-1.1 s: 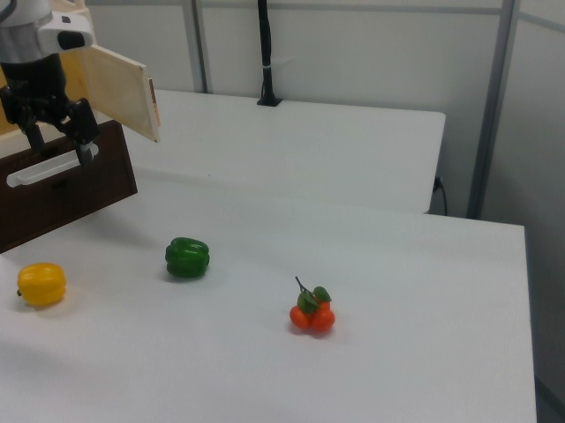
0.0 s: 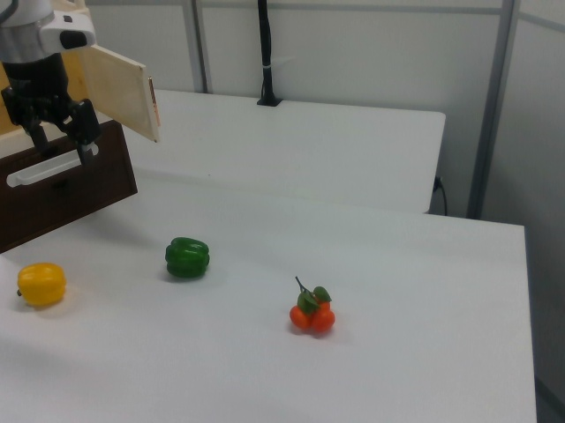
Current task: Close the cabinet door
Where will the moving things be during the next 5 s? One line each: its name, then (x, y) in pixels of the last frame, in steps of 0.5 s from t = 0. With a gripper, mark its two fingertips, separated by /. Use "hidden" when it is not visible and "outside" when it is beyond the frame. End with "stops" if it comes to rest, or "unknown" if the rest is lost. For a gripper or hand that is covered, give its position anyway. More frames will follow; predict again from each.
cream cabinet door: (119, 89) (119, 89) (119, 89) (119, 89) (119, 89) (119, 89) (113, 90) (100, 92) (86, 94) (71, 94) (56, 91)
gripper: (88, 162)/(46, 151) (76, 160)/(69, 158) (92, 132)/(92, 131) (140, 98)/(140, 98) (176, 77)/(176, 77) (175, 78)/(175, 78) (164, 77)/(164, 76) (147, 83)/(147, 83) (112, 101)/(112, 100) (74, 106)/(74, 106) (38, 104)/(38, 104)

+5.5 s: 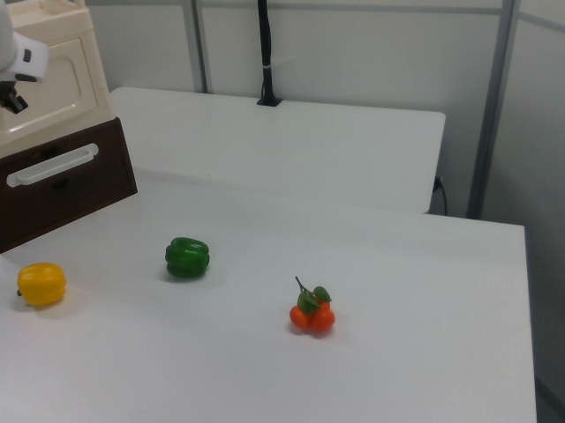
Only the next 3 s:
gripper: (5, 104)/(5, 103) outside outside outside (33, 148)/(21, 139) (41, 159)/(3, 139) (75, 169)/(39, 152)

